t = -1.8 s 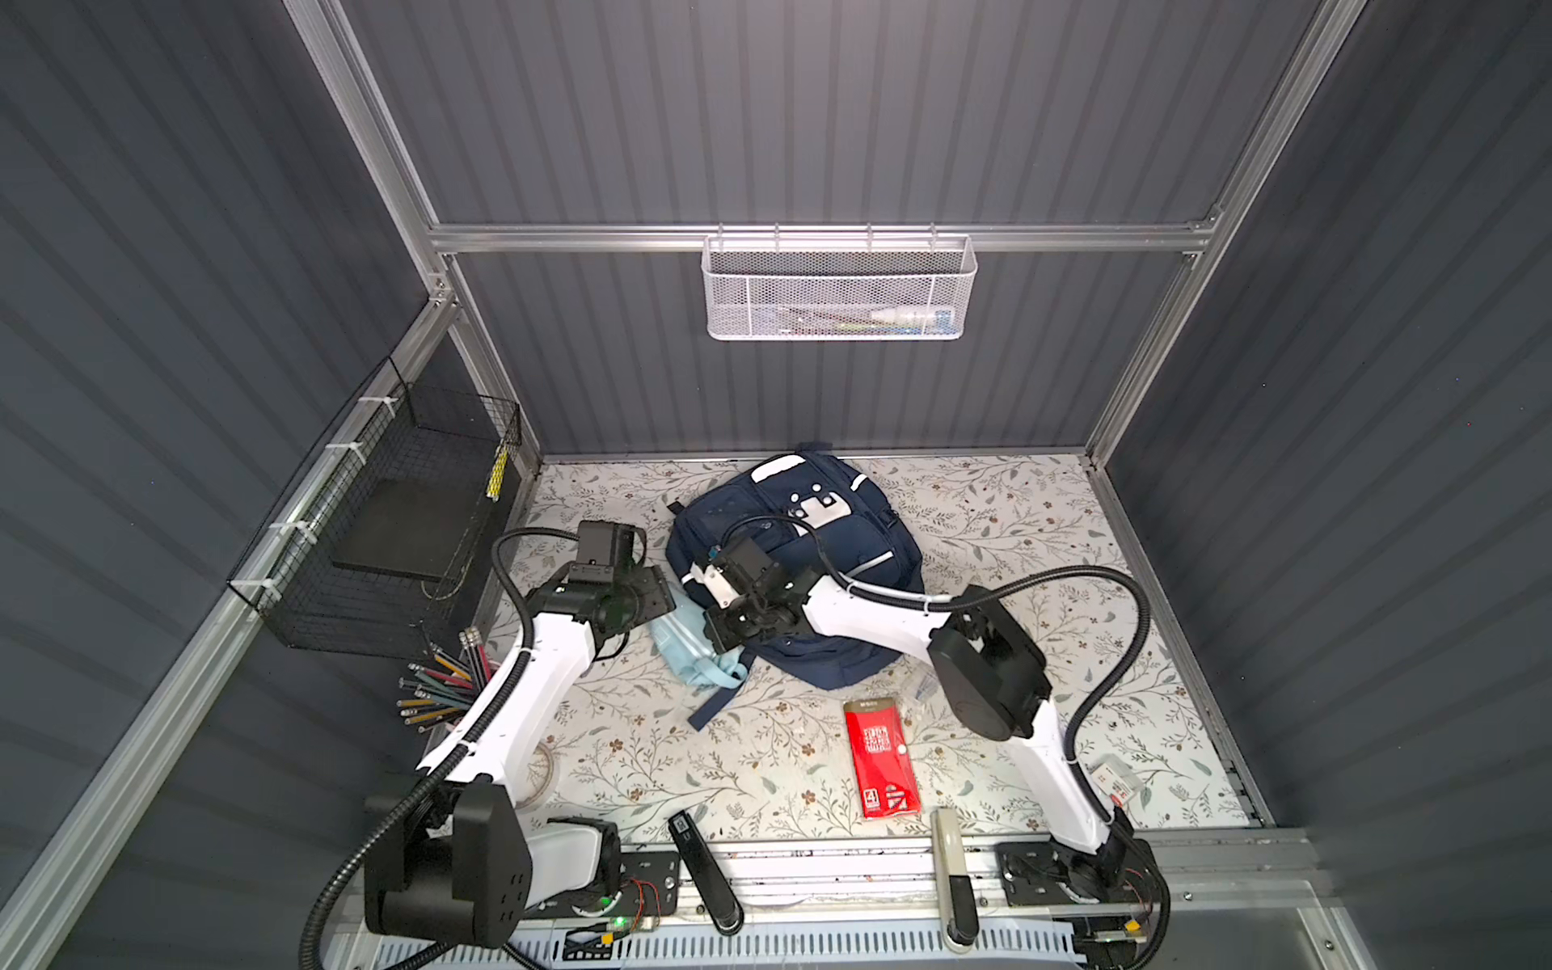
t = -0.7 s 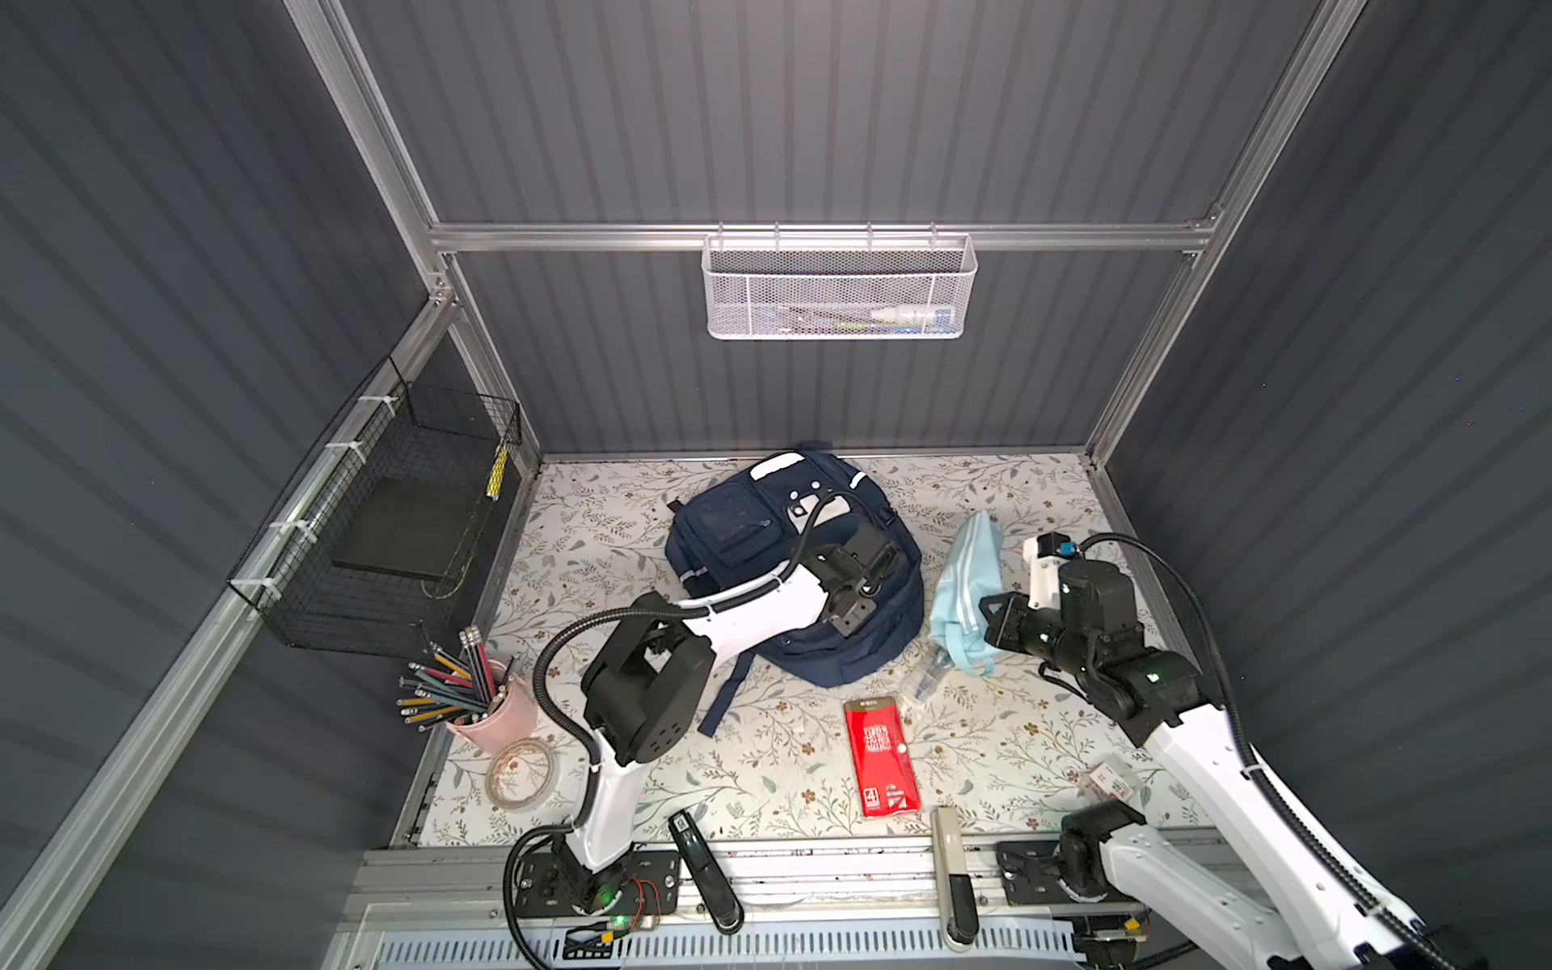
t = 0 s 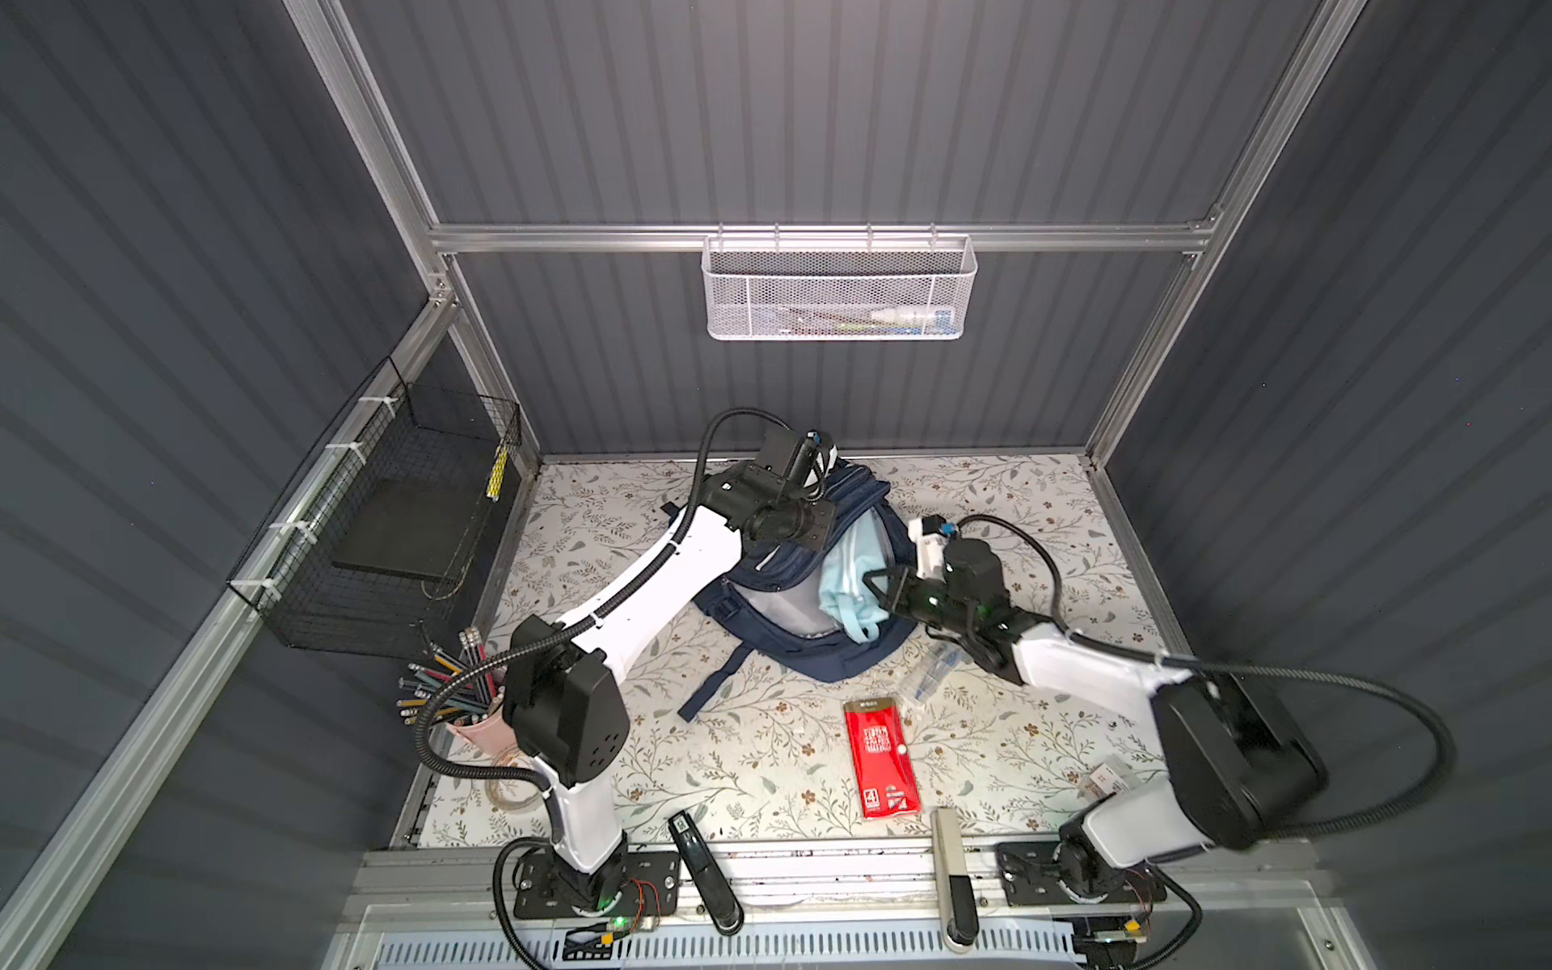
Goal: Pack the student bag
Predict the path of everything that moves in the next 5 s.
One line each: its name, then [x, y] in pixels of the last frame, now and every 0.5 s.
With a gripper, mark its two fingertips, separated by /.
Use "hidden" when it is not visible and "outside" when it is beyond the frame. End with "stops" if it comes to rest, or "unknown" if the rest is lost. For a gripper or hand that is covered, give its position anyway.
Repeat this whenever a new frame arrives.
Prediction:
small clear plastic case: [936, 672] [936, 672] [936, 672] [936, 672] [930, 673] [927, 654] [931, 623] hidden hidden hidden hidden
robot's left gripper: [823, 521]/[824, 521] [826, 498]/[828, 498] [822, 514]/[823, 514] [832, 553]/[833, 553] [833, 554]/[834, 554] [833, 550]/[834, 550] [819, 508]/[820, 508] [815, 496]/[816, 496] [826, 525]/[827, 525] [828, 539]/[829, 539] [804, 563]/[824, 562]
robot's right gripper: [862, 577]/[863, 577] [771, 515]/[772, 516] [815, 553]/[845, 563] [910, 668]/[962, 686] [902, 660]/[952, 674] [923, 653]/[948, 657] [856, 548]/[878, 554] [778, 515]/[802, 533] [857, 587]/[900, 601] [865, 753]/[923, 739] [854, 759]/[911, 747]

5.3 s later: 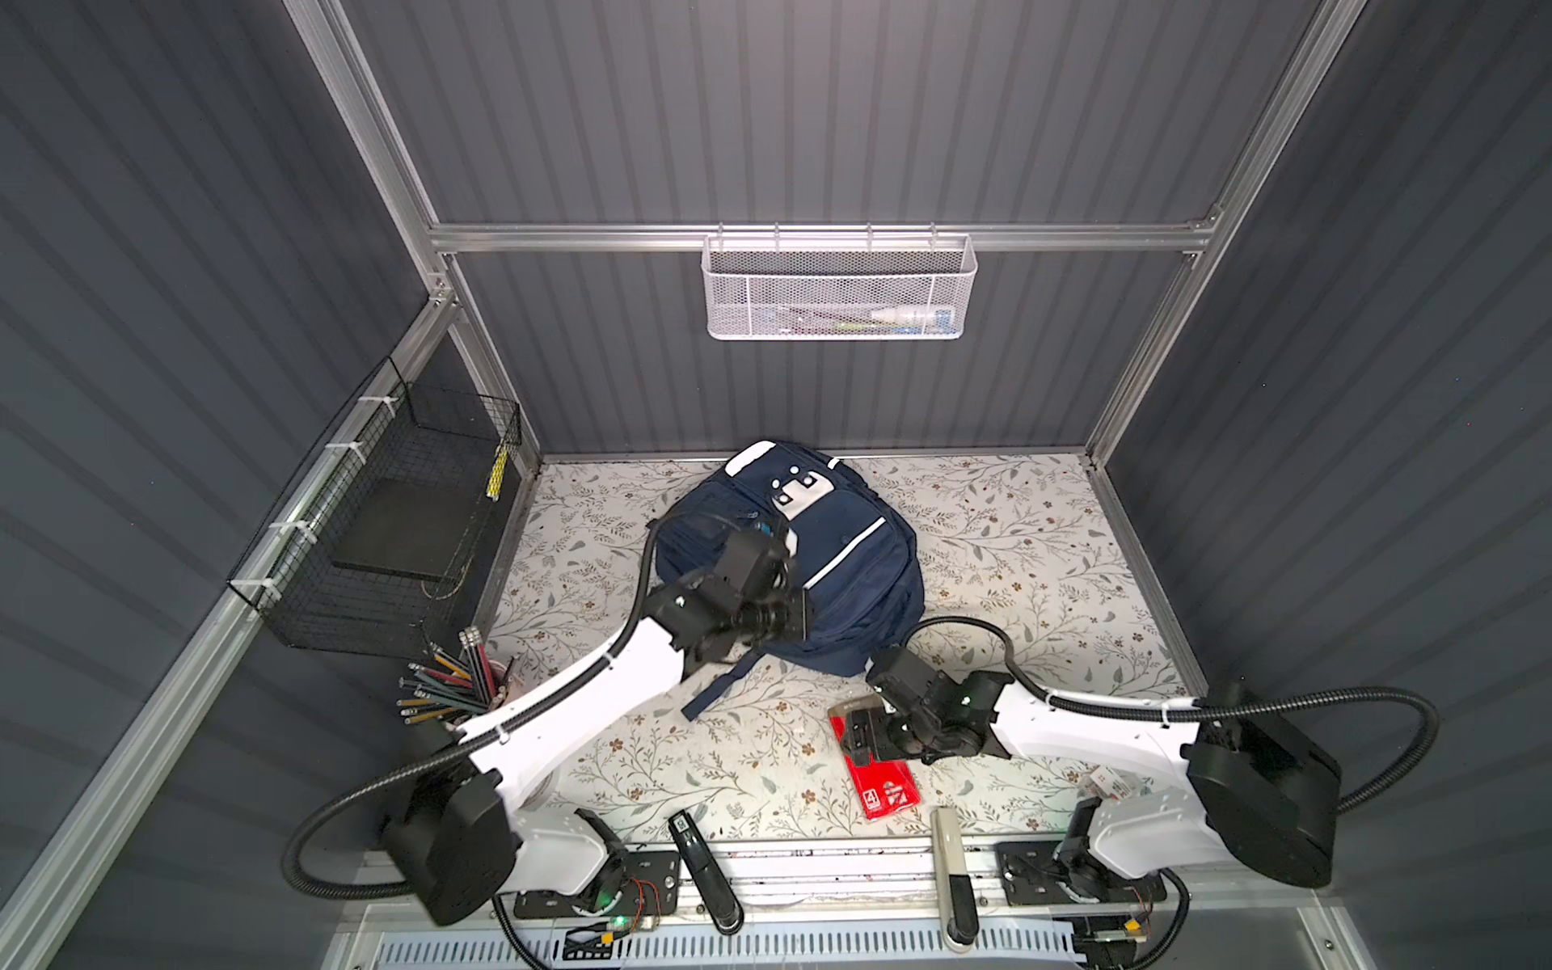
flat red box: [873, 757] [876, 759] [881, 756] [889, 753] [922, 720] [955, 664] [917, 628] [834, 553] hidden hidden hidden
robot's left gripper: [802, 612]/[815, 611] [835, 732]/[839, 732] [844, 754]/[844, 754] [852, 744]/[852, 744] [822, 689]/[855, 695] [823, 573]/[866, 600] [830, 536]/[831, 537] [807, 505]/[808, 505] [821, 527]/[822, 527] [790, 553]/[838, 550] [701, 582]/[733, 555]
robot's right gripper: [844, 746]/[896, 741] [852, 746]/[900, 745] [860, 748]/[899, 749] [870, 754]/[885, 755] [918, 715]/[923, 716] [950, 668]/[955, 670] [913, 629]/[917, 631] [809, 530]/[812, 532] [842, 532]/[865, 547] [860, 648]/[906, 647] [798, 669]/[849, 655]

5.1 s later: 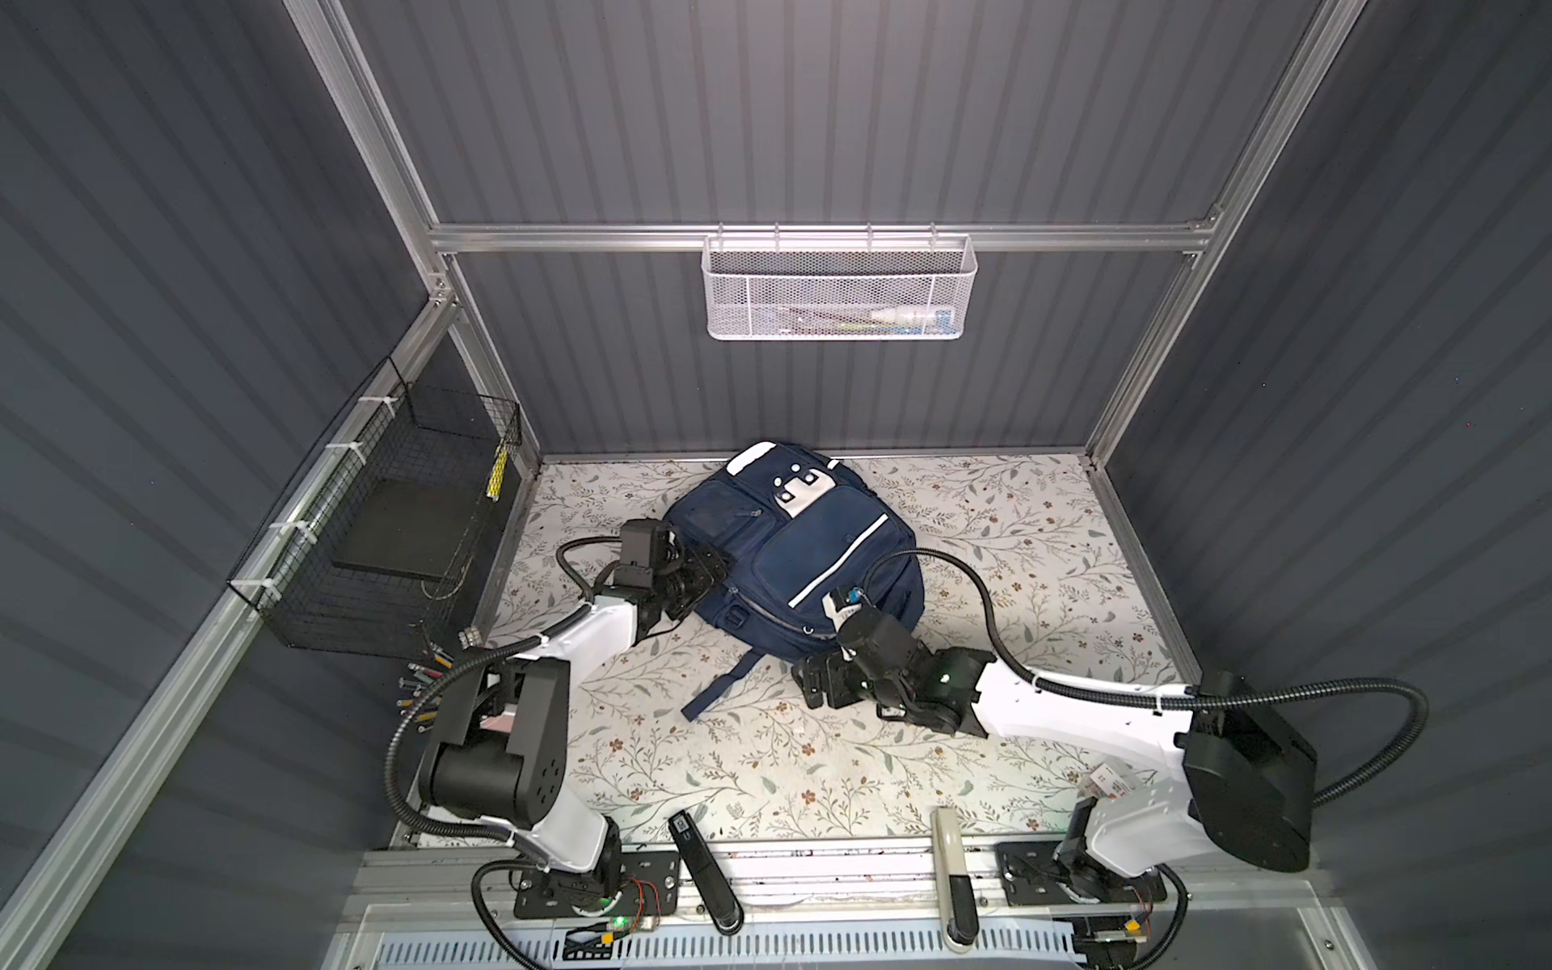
navy backpack: [793, 555] [807, 556] [824, 561] [827, 563] [822, 563] [822, 564] [825, 565] [828, 565] [832, 566] stops
robot's left gripper: [706, 587]/[734, 560] [749, 574]/[750, 574] [785, 600]/[786, 599] [795, 596]/[796, 595] [780, 592]/[781, 592] [789, 596]/[790, 595] [797, 601]/[797, 600] stops
robot's right gripper: [792, 672]/[844, 657] [783, 672]/[828, 661] [781, 642]/[812, 637] [794, 627]/[818, 623] [838, 623]/[843, 623] [807, 621]/[833, 616] [795, 615]/[822, 609] [797, 630]/[825, 623] [809, 622]/[813, 620] [841, 618]/[845, 617] [828, 627]/[832, 625]

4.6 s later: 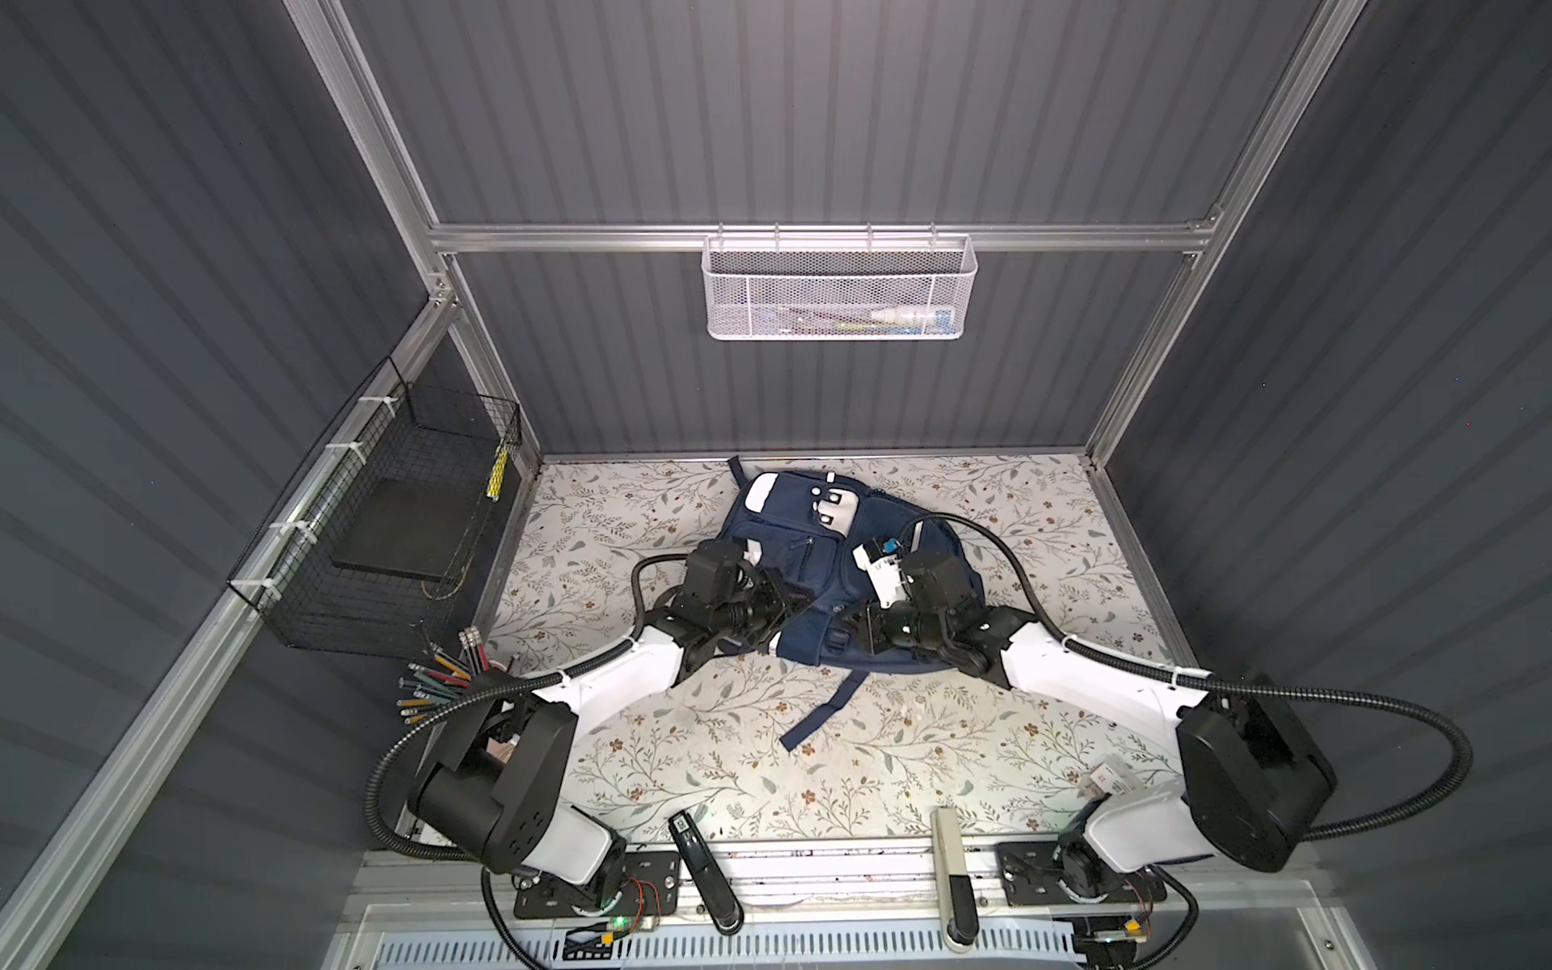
navy backpack: [844, 570] [839, 570] [846, 570] [839, 567] [841, 567] [841, 567] [840, 566] [843, 565] [841, 563] [821, 555] [814, 556]
robot's left gripper: [808, 595]/[808, 594] [805, 598]/[806, 598] [809, 598]/[810, 597] [813, 602]/[813, 601] [816, 601]/[817, 600] [818, 608]/[820, 607] [819, 609]/[820, 607] [820, 610]/[821, 608] [816, 608]/[817, 607] [768, 578]/[770, 577] [720, 589]/[747, 566]
robot's right gripper: [843, 618]/[847, 616] [828, 628]/[831, 626] [845, 624]/[849, 623] [831, 658]/[847, 654] [855, 633]/[885, 630] [829, 646]/[850, 643] [834, 644]/[848, 642] [834, 641]/[839, 641] [861, 650]/[863, 650] [905, 635]/[908, 635] [802, 646]/[804, 645]

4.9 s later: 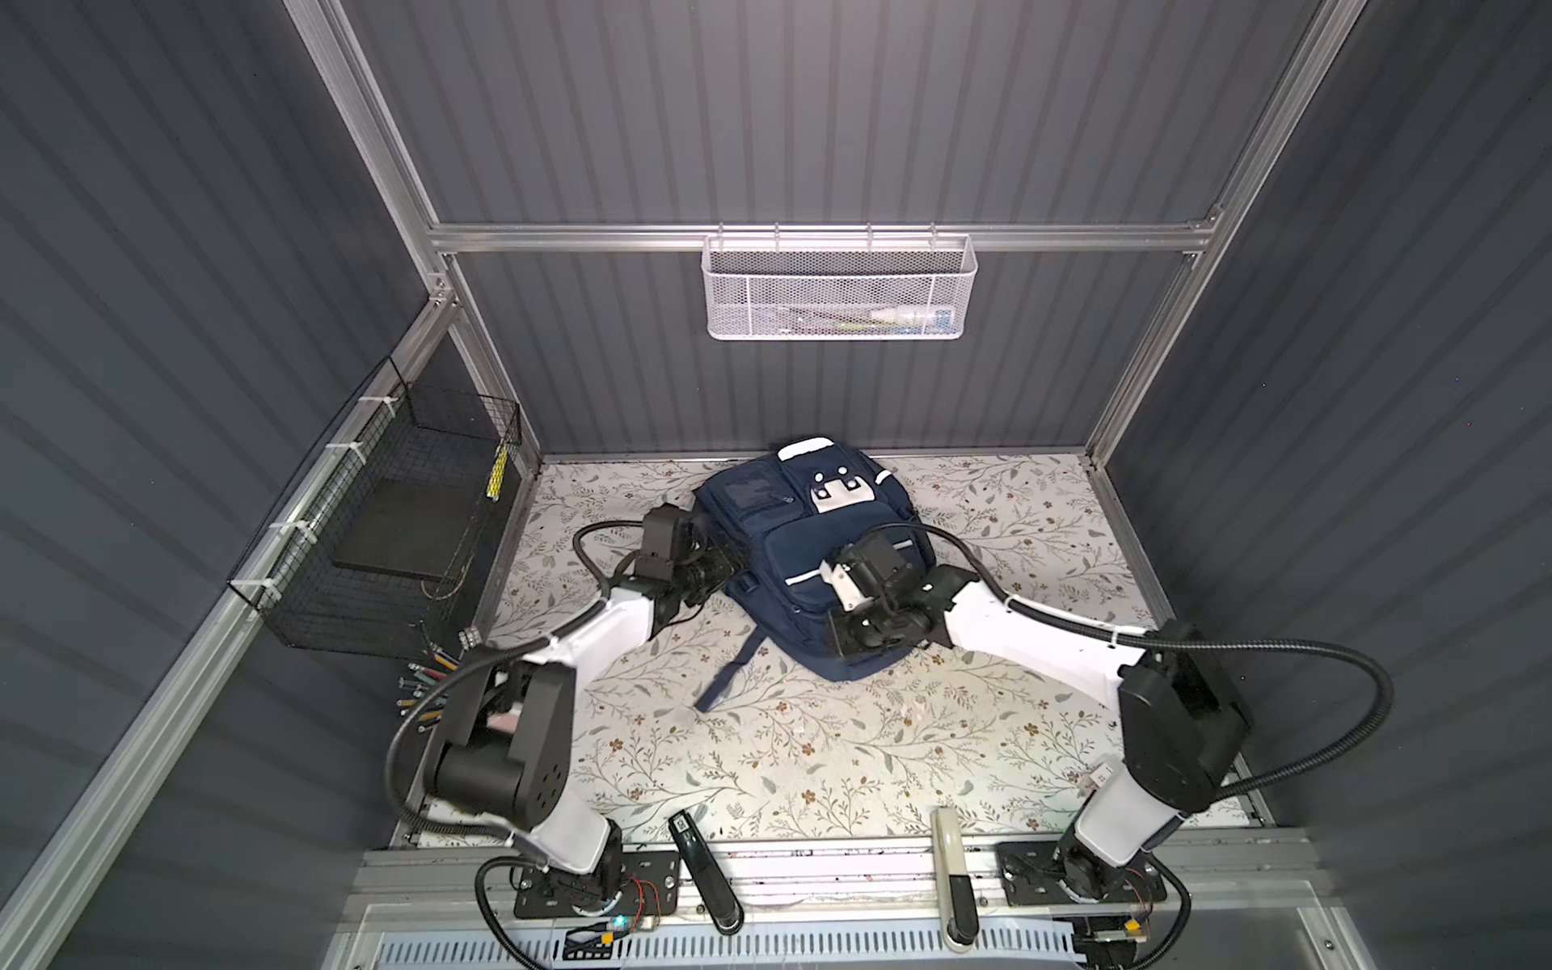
navy backpack: [815, 555] [809, 561] [800, 567] [801, 564] [804, 570] [798, 572] [784, 572] stops
robot's left gripper: [725, 571]/[750, 550] [769, 628]/[781, 618] [748, 611]/[749, 610] [714, 580]/[737, 562] [747, 641]/[774, 620] [761, 608]/[763, 607] [746, 604]/[747, 603] [716, 603]/[760, 585] [640, 598]/[698, 598] [609, 589]/[660, 586] [603, 585]/[659, 581]
robot's right gripper: [825, 641]/[828, 641] [779, 655]/[782, 655] [874, 632]/[877, 632] [832, 654]/[835, 653] [773, 667]/[775, 666] [821, 642]/[824, 642] [865, 598]/[867, 597] [928, 582]/[968, 579] [1005, 598]/[1060, 606] [1019, 579]/[1076, 586] [1028, 591]/[1090, 599]

